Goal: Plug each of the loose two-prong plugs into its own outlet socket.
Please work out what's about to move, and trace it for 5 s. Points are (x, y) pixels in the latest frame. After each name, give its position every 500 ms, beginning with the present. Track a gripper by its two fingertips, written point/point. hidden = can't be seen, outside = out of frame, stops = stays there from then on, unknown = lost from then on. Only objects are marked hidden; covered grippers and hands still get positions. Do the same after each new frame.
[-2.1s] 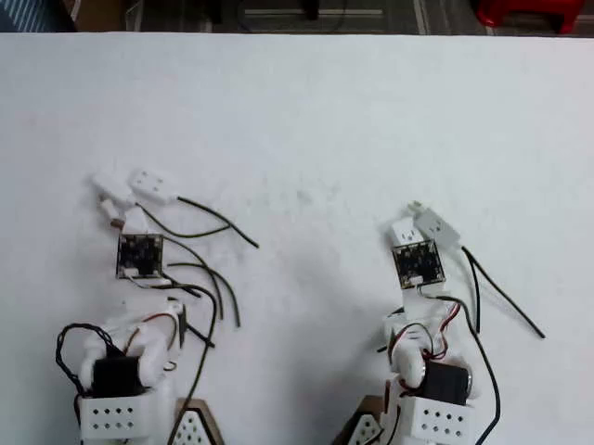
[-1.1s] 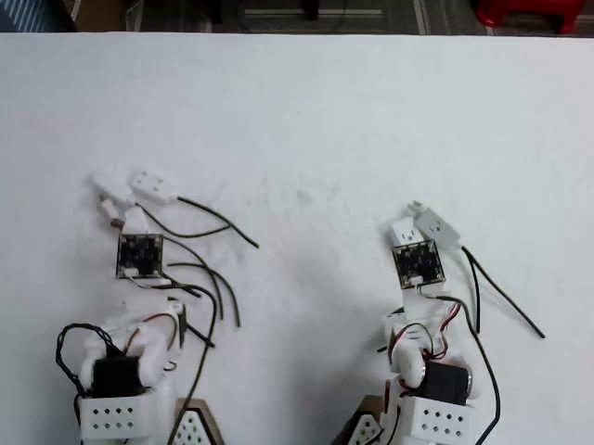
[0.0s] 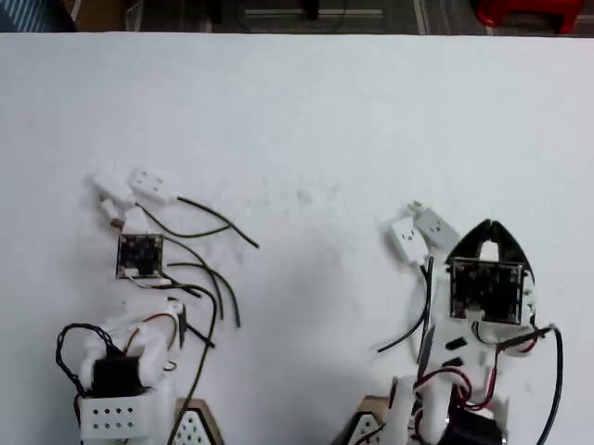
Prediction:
white two-prong plug with curved cord: (423, 214) hidden hidden hidden (435, 174) (441, 207) (474, 240) (488, 246) (502, 252) hidden hidden
right gripper: (486, 220)/(495, 221) (464, 226)/(476, 218) (441, 232)/(458, 216) (432, 221)/(449, 203) (440, 199)/(456, 184) (445, 233)/(461, 216) (474, 265)/(492, 248) (488, 267)/(507, 250) (502, 269)/(521, 252) (495, 279)/(518, 258) (475, 293)/(502, 267)

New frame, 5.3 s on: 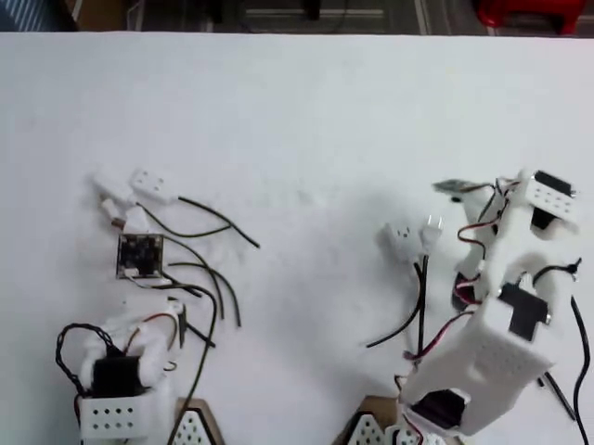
white outlet socket with straight cord: hidden (473, 283) hidden (472, 287) (471, 287) (475, 286) hidden hidden (347, 213) (339, 218) (337, 221)
right gripper: (462, 302)/(493, 273) (470, 292)/(497, 272) (473, 287)/(500, 269) (486, 303)/(509, 283) (474, 301)/(496, 281) (471, 297)/(492, 279) (477, 277)/(498, 264) (432, 234)/(457, 230) (333, 209)/(360, 214) (323, 213)/(354, 220) (324, 188)/(358, 197)

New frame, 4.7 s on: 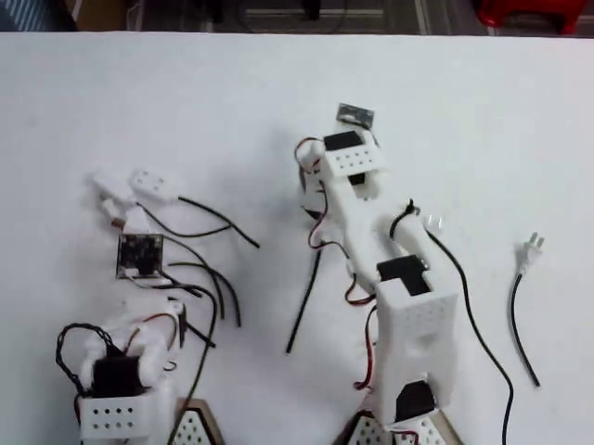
white two-prong plug with curved cord: (529, 254) (529, 254) hidden hidden hidden hidden hidden hidden hidden hidden (560, 269)
right gripper: (319, 215)/(352, 222) (328, 170)/(362, 181) (501, 192)/(533, 207) (505, 236)/(540, 246) (511, 254)/(545, 263) (522, 255)/(551, 266) (535, 262)/(560, 273) (544, 267)/(570, 278) (529, 238)/(557, 251) (485, 194)/(512, 205) (434, 213)/(461, 222)

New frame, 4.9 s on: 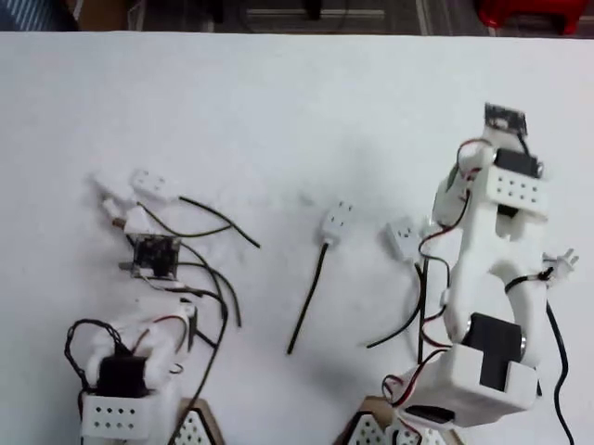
white outlet socket with curved cord: (405, 240) (405, 240) (404, 240) (398, 240) (394, 241) (392, 242) (392, 242) stops
left gripper: (148, 283)/(160, 285) (154, 256)/(165, 260) (126, 208)/(161, 204) (123, 217)/(169, 200) (127, 224)/(174, 196) (129, 229)/(177, 197) (132, 232)/(177, 201) (130, 232)/(179, 204) (130, 237)/(173, 218) (124, 235)/(137, 222) (124, 234)/(136, 223)
right gripper: (437, 210)/(464, 218) (420, 228)/(447, 237) (415, 230)/(443, 238) (411, 228)/(439, 235) (409, 228)/(436, 235) stops

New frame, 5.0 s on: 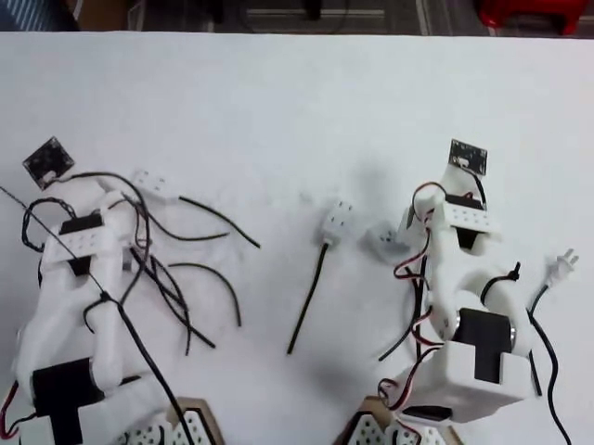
left gripper: (124, 234)/(136, 223) (122, 206)/(136, 200) (188, 222)/(202, 226) (218, 256)/(230, 263) (222, 267)/(237, 276) (213, 260)/(234, 271) (207, 272)/(237, 294) (211, 273)/(228, 285) (239, 274)/(250, 284) (240, 244)/(254, 251) (233, 206)/(251, 210)
right gripper: (406, 229)/(433, 235) (406, 229)/(433, 235) (406, 229)/(433, 235) (406, 229)/(433, 235) (405, 228)/(433, 235) (403, 228)/(431, 233) (403, 227)/(431, 233) (403, 227)/(431, 233) (403, 227)/(431, 233) (398, 227)/(426, 231) (391, 226)/(420, 230)

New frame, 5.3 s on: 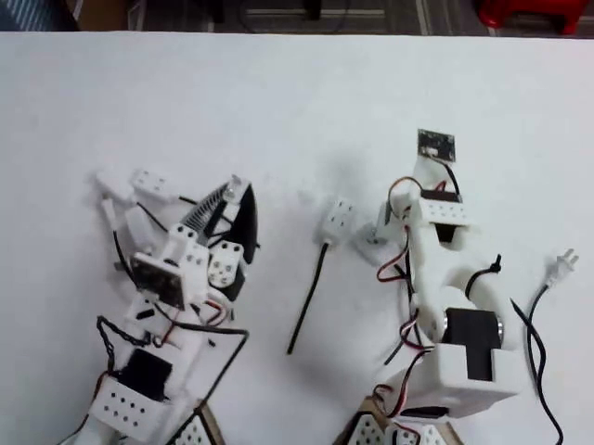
white connector with metal tip: (233, 192) (221, 187) hidden hidden (234, 171) hidden (235, 172) (230, 169) (225, 167) (232, 177) (242, 188)
left gripper: (229, 183)/(250, 184) (218, 176)/(241, 177) (218, 176)/(241, 177) (222, 173)/(241, 177) (225, 172)/(241, 177) (226, 172)/(243, 177) (226, 172)/(243, 177) (220, 170)/(237, 175) (215, 168)/(231, 173) (223, 178)/(239, 183) (233, 187)/(250, 193)
right gripper: (387, 225)/(416, 229) (355, 113)/(390, 111) (224, 195)/(248, 179) (243, 172)/(265, 154) (243, 166)/(264, 148) (231, 183)/(252, 165) (297, 154)/(318, 137) (310, 155)/(330, 138) (322, 155)/(343, 139) (381, 178)/(403, 164) (434, 199)/(459, 189)

